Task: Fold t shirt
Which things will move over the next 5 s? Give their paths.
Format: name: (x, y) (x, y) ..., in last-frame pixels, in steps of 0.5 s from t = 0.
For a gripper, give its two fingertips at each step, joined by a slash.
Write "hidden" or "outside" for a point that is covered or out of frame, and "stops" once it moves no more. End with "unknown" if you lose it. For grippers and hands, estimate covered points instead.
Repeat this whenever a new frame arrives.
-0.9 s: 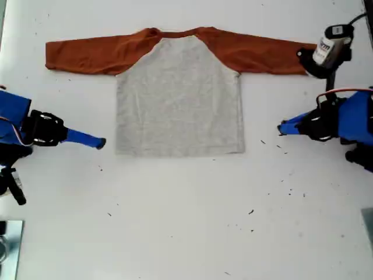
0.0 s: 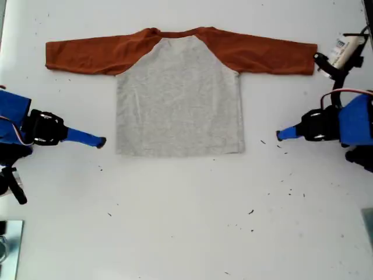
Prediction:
left gripper: (104, 142)/(101, 145) (101, 139)/(97, 143) (100, 140)/(95, 144) (99, 142)/(95, 145) (99, 141)/(95, 145) (100, 141)/(95, 145) (100, 140)/(96, 145) (100, 139)/(96, 144) (89, 146)/(84, 151) (89, 123)/(79, 133) (75, 48)/(66, 67)
right gripper: (277, 136)/(280, 134) (295, 96)/(298, 96) (319, 36)/(329, 38) (294, 50)/(322, 50) (258, 66)/(282, 59) (222, 81)/(242, 68) (211, 90)/(227, 76) (265, 109)/(271, 105) (283, 113)/(286, 111) stops

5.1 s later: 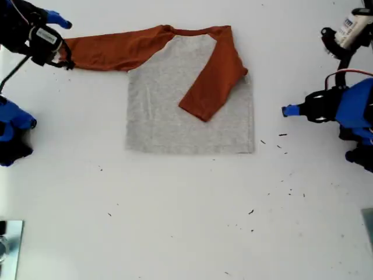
gray shirt with orange sleeves: (176, 86) (179, 88) (182, 89) (185, 91) (185, 91) (185, 91) (185, 91) (185, 91) (185, 90) (183, 122) (186, 122)
left gripper: (71, 26)/(61, 47) (108, 35)/(93, 51) (146, 45)/(126, 56) (182, 58)/(156, 63) (158, 96)/(138, 96) (107, 109)/(97, 111) (144, 120)/(116, 120) (150, 150)/(132, 145) (146, 144)/(142, 146) (143, 183)/(141, 185) (138, 131)/(133, 135)
right gripper: (283, 111)/(286, 110) (283, 112)/(286, 110) (283, 112)/(286, 111) (283, 112)/(286, 111) (283, 112)/(286, 111) (277, 114)/(285, 111) (247, 126)/(272, 119) (230, 145)/(244, 138) (233, 141)/(237, 140) (238, 162)/(241, 162) (231, 114)/(237, 115)

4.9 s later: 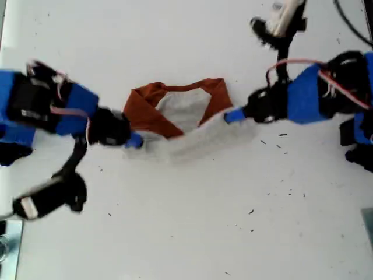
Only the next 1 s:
left gripper: (143, 141)/(140, 144) (111, 76)/(95, 86) (101, 136)/(97, 141)
right gripper: (225, 118)/(228, 117) (266, 93)/(287, 100) (280, 129)/(283, 129)

